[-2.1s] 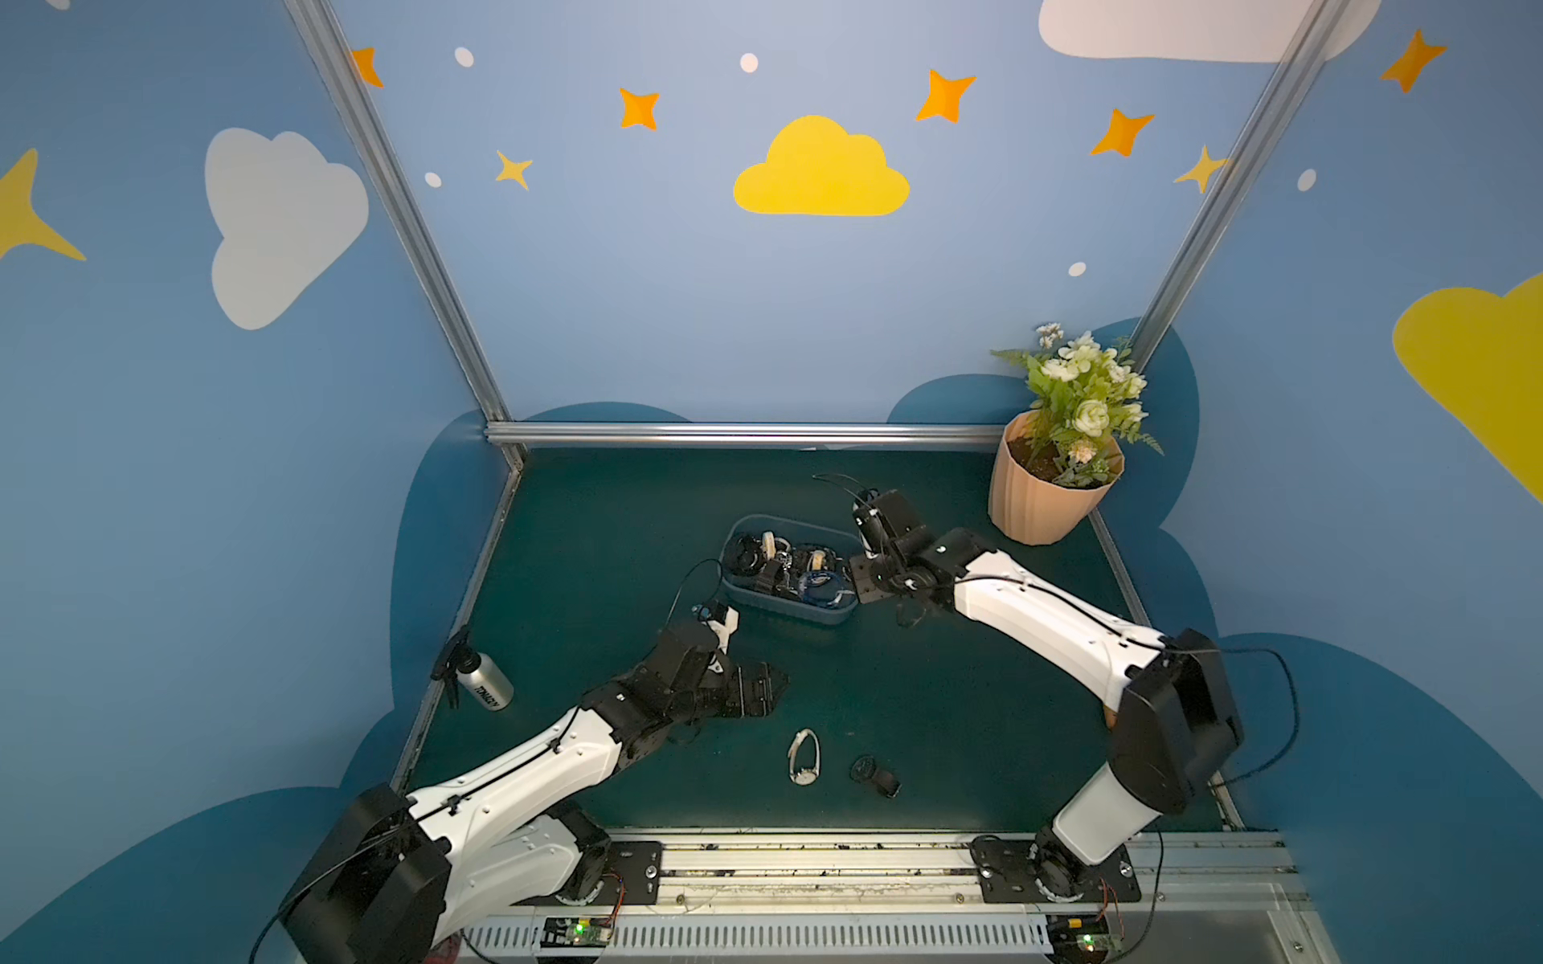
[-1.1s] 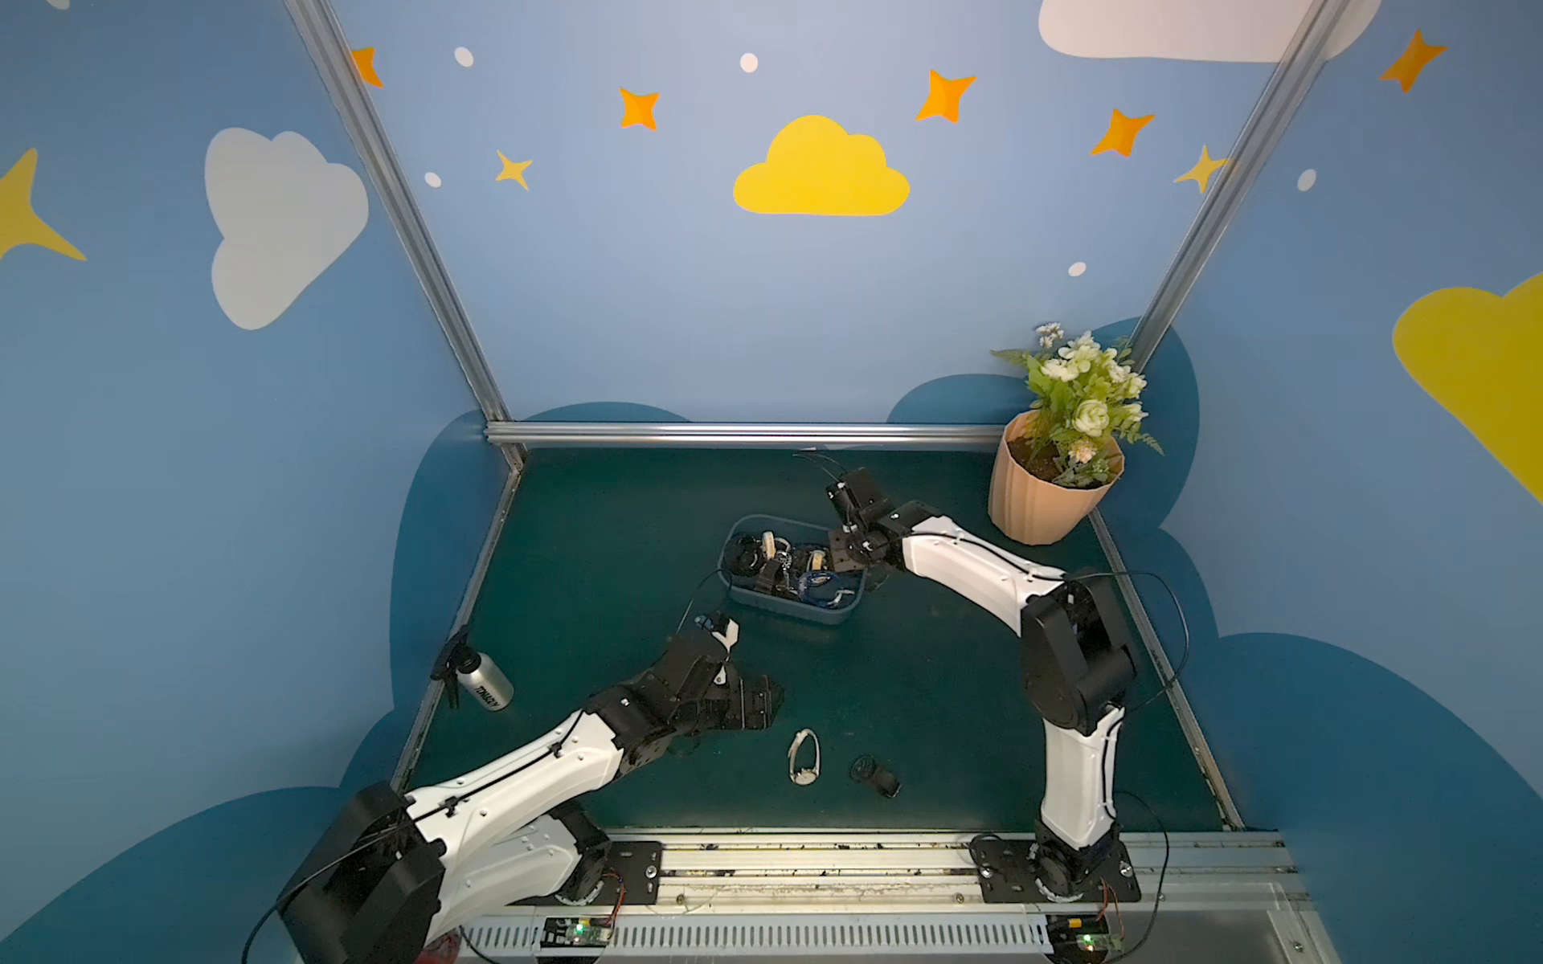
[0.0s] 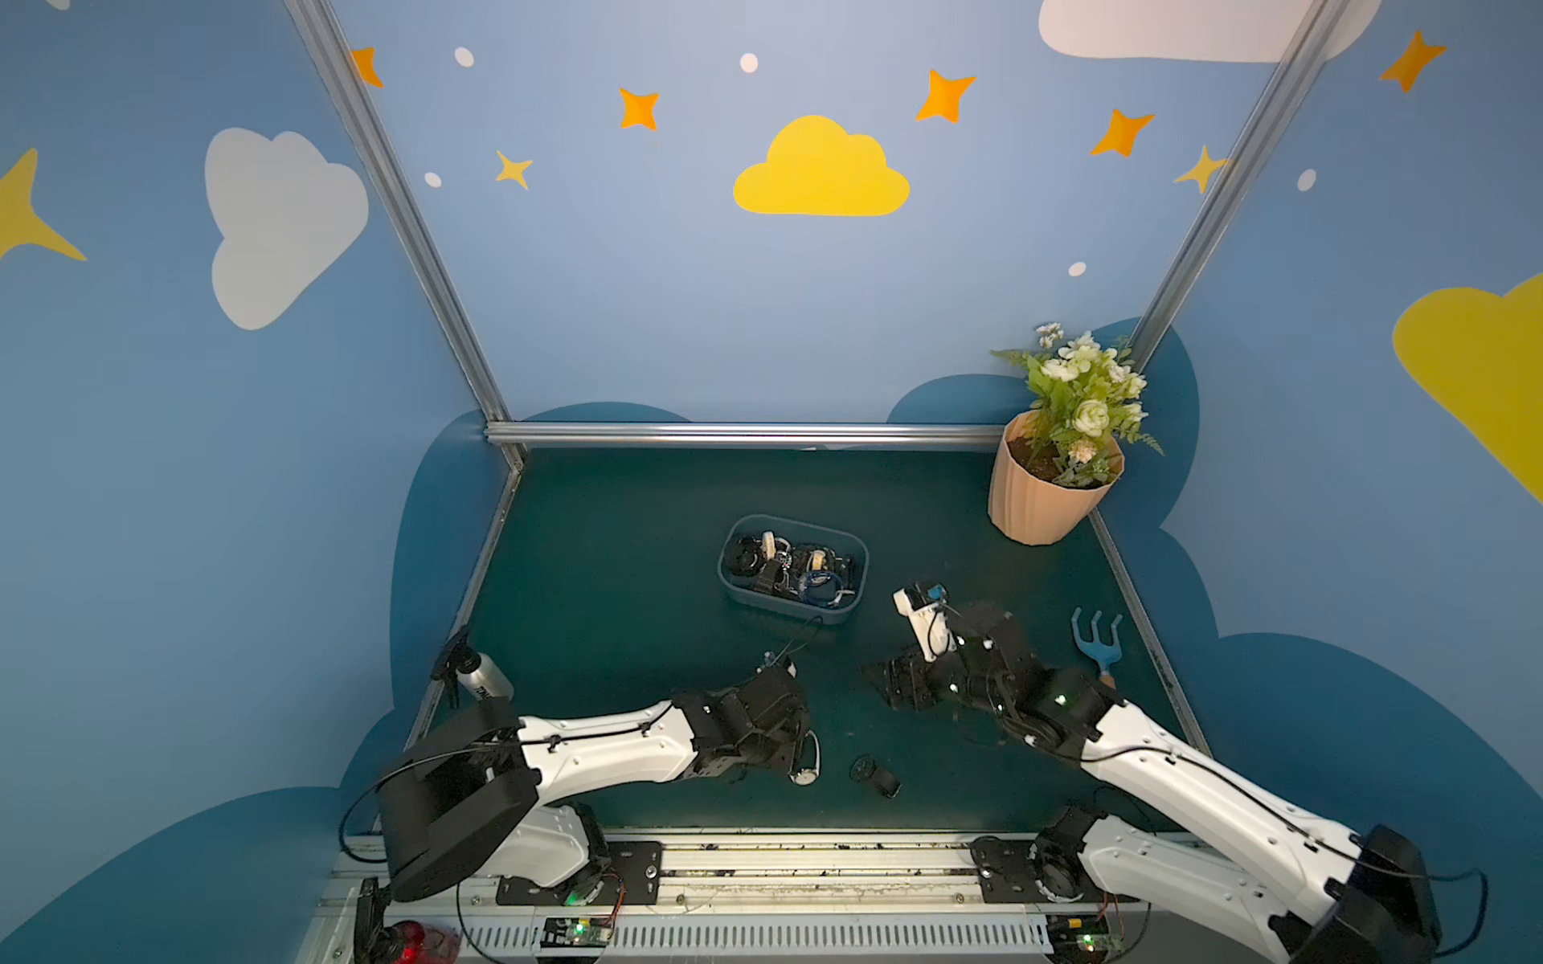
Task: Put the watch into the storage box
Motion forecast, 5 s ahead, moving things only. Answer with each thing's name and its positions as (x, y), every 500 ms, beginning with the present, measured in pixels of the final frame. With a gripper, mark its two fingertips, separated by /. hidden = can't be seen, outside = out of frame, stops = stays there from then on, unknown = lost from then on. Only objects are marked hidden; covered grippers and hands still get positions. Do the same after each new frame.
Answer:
white watch: (805, 757) (806, 754) (808, 740) (781, 634) (779, 568) (782, 563) stops
left gripper: (801, 766)/(808, 737) (803, 763)/(810, 739) (803, 747)/(813, 725) (774, 641)/(784, 623) (774, 572)/(789, 561) (773, 564)/(792, 557) (771, 573)/(793, 562) (775, 616)/(778, 586) (764, 668)/(762, 637) stops
right gripper: (878, 694)/(875, 668) (867, 735)/(862, 711) (861, 733)/(856, 709) (855, 707)/(848, 681) (854, 681)/(849, 654) (865, 675)/(861, 648) (866, 675)/(862, 649) (872, 685)/(867, 658) (882, 737)/(876, 711) (892, 799)/(884, 774) (889, 799)/(879, 773)

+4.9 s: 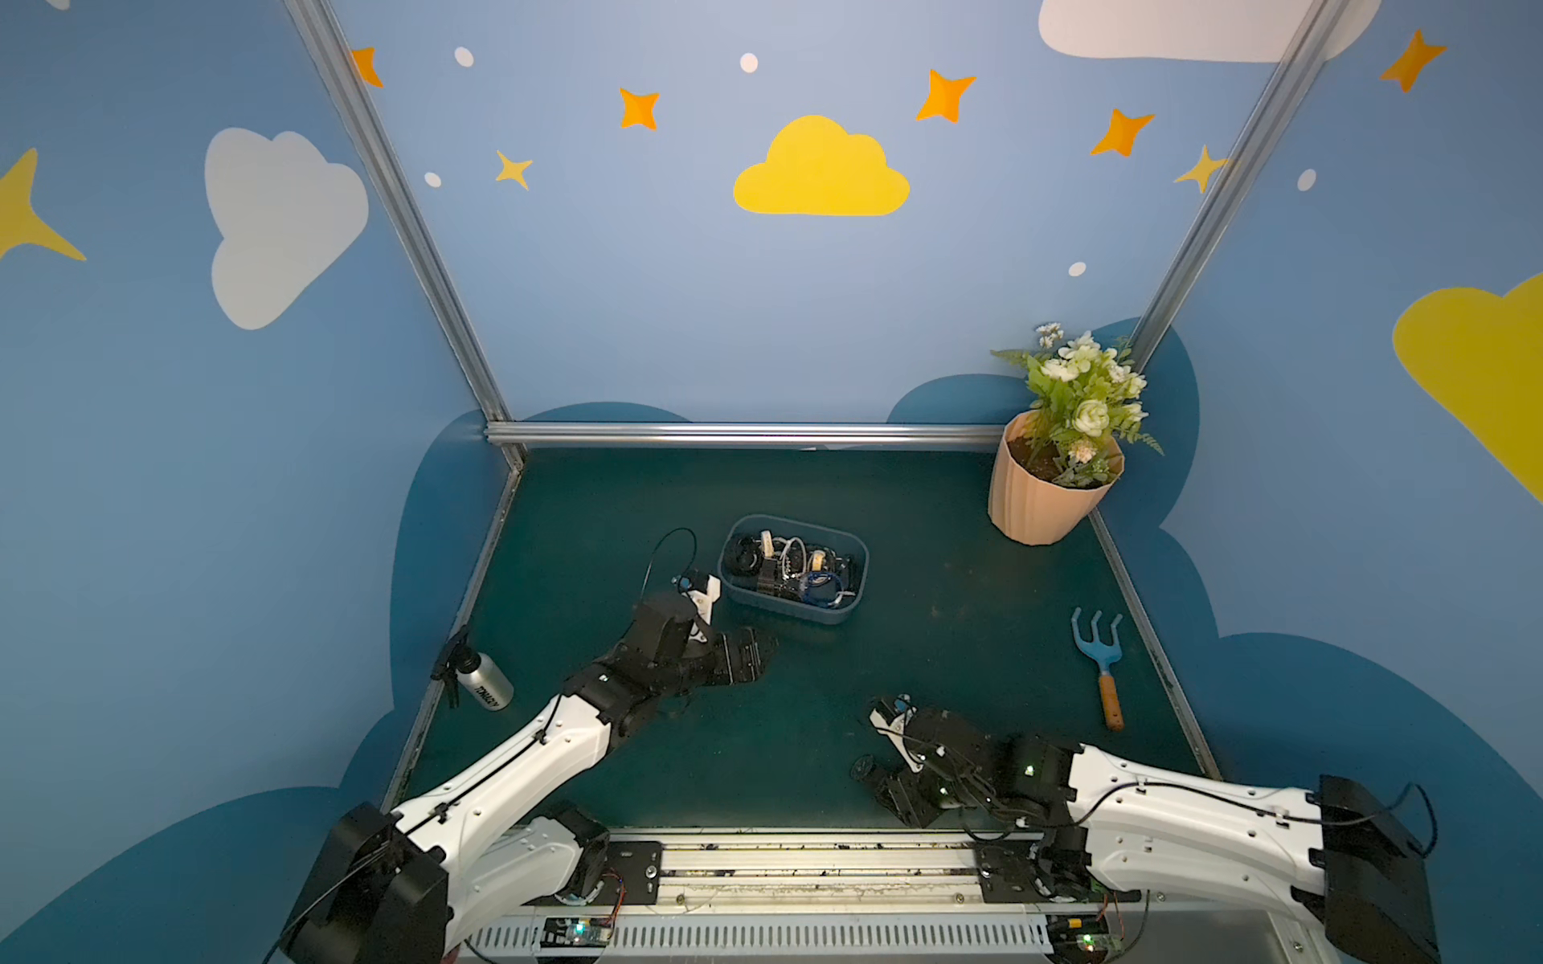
black watch: (878, 776) (880, 769) (851, 688) (801, 604) (765, 571) stops
left gripper: (767, 670)/(767, 639) (759, 672)/(759, 641) (751, 676)/(750, 647) (737, 686)/(736, 656) (728, 691)/(727, 659) (729, 689)/(728, 658) (732, 689)/(729, 658) (728, 675)/(723, 643) (705, 642)/(695, 611) (640, 629)/(628, 600) (644, 617)/(632, 590)
right gripper: (890, 803)/(880, 776) (885, 783)/(878, 762) (852, 701)/(846, 679) (797, 615)/(793, 592) (765, 581)/(762, 560) (758, 575)/(757, 555) (758, 577)/(757, 552) (805, 584)/(801, 554) (907, 598)/(906, 567) (978, 637)/(985, 611) (974, 622)/(981, 598)

